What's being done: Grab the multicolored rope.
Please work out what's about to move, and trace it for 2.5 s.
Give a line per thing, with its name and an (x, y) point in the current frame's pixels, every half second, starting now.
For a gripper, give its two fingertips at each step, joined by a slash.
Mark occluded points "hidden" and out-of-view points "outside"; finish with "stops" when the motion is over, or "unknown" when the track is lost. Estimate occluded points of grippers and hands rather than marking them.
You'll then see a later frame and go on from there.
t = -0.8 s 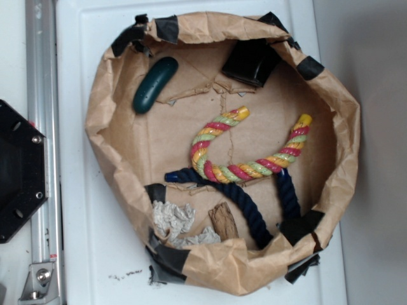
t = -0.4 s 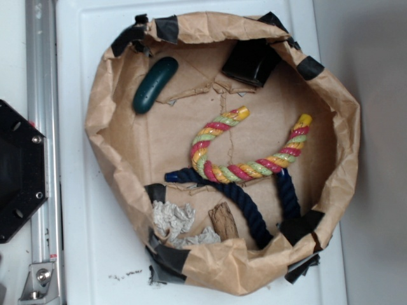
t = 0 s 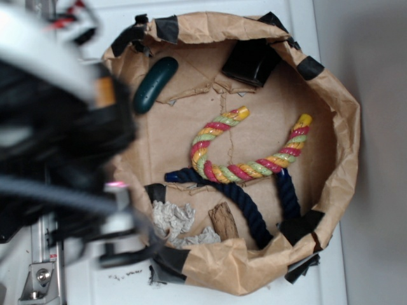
multicolored twisted rope: (245, 151) (245, 151) (241, 141) (232, 117) (223, 92) (216, 72)
robot's right gripper: (118, 123)/(128, 216) (228, 130)/(243, 195) (243, 169)/(252, 225) (254, 180)/(261, 215) (253, 159)/(258, 187) (208, 100)/(212, 136)

